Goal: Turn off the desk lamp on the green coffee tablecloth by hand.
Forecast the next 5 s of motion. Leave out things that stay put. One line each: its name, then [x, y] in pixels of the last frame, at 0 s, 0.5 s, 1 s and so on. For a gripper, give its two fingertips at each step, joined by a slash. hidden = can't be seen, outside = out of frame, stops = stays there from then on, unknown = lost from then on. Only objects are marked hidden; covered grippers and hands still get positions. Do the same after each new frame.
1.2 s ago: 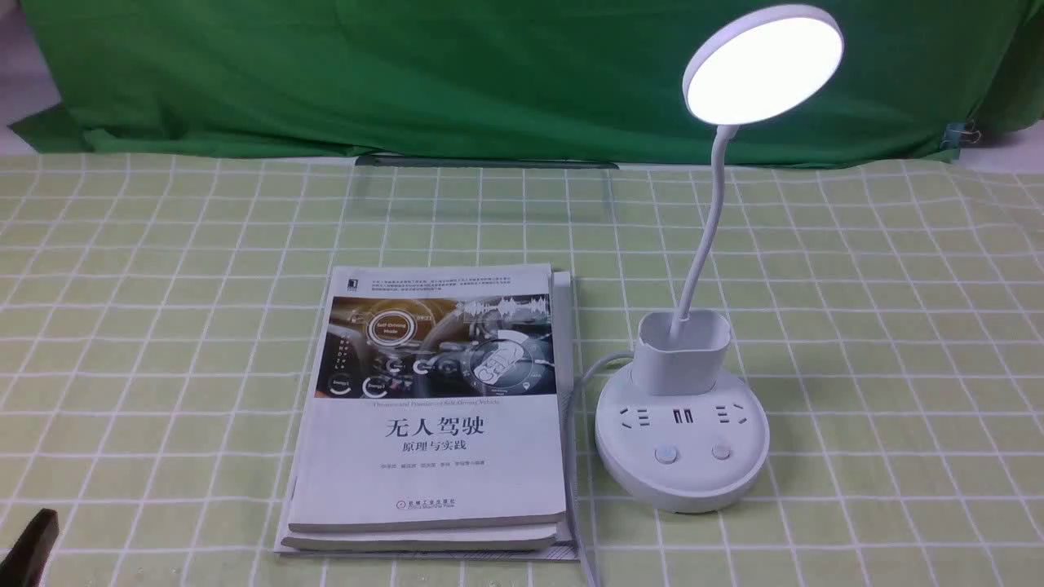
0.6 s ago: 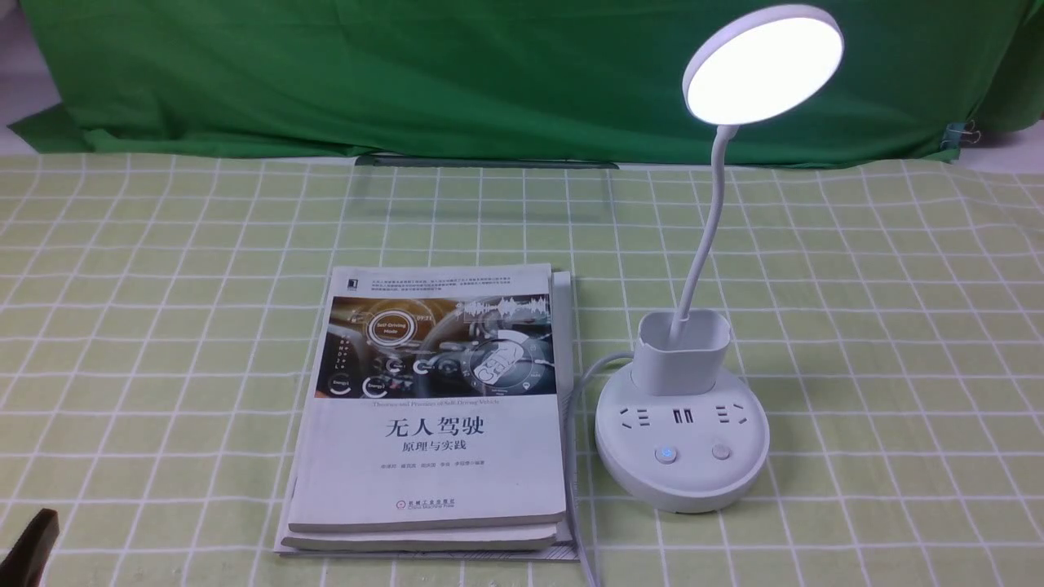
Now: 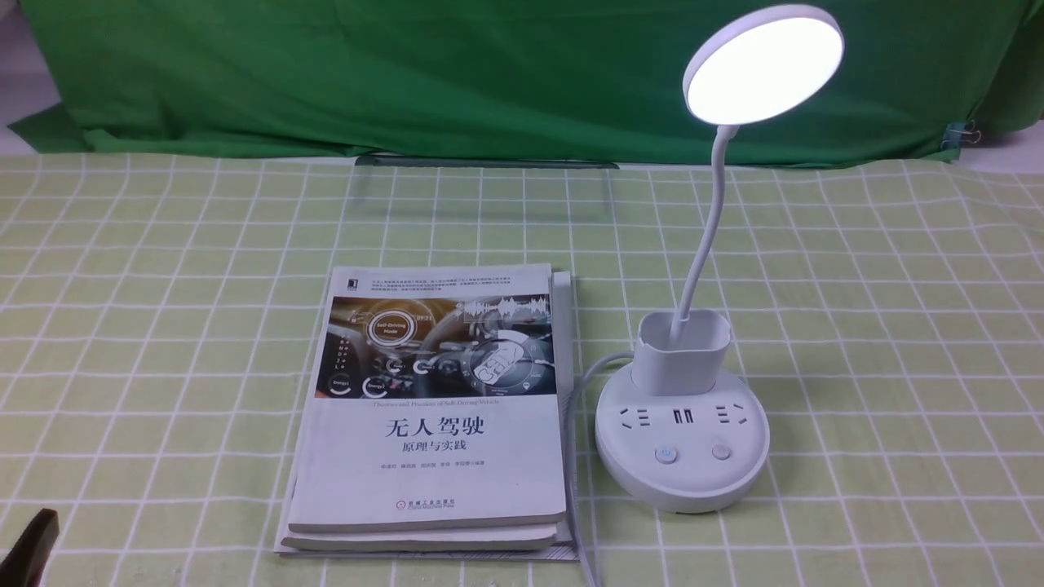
robot's right gripper: outside outside [1022, 471]/[1030, 471] [733, 420]/[739, 418] [708, 434]/[713, 432] [720, 396]/[725, 394] [715, 445]/[721, 442] [727, 410]/[732, 408] [827, 435]/[833, 433] [887, 358]/[895, 355] [1025, 410]/[1032, 408]

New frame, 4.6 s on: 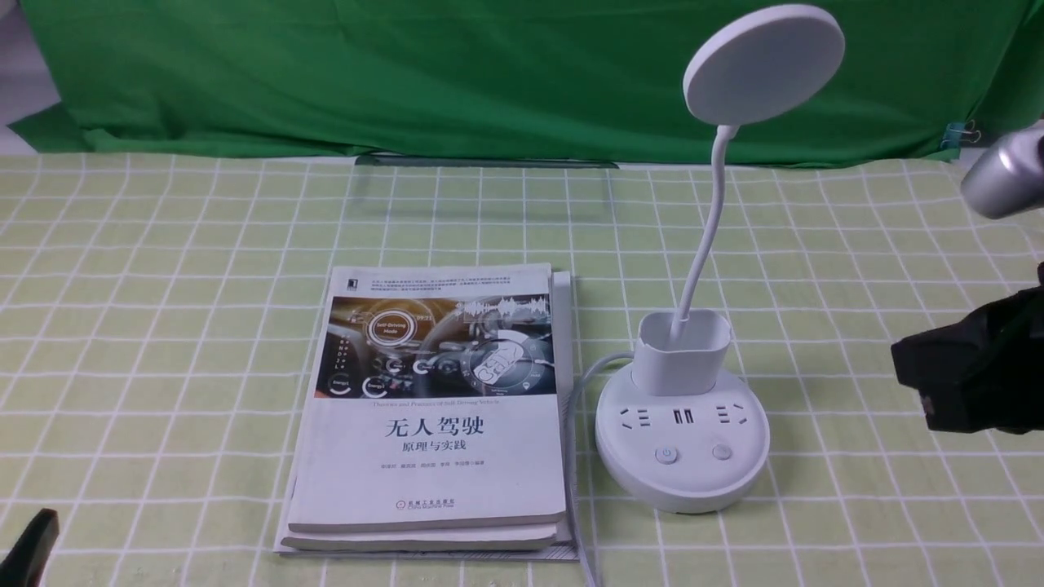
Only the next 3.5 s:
robot's right gripper: [899, 346]/[905, 344] outside outside outside outside outside stops

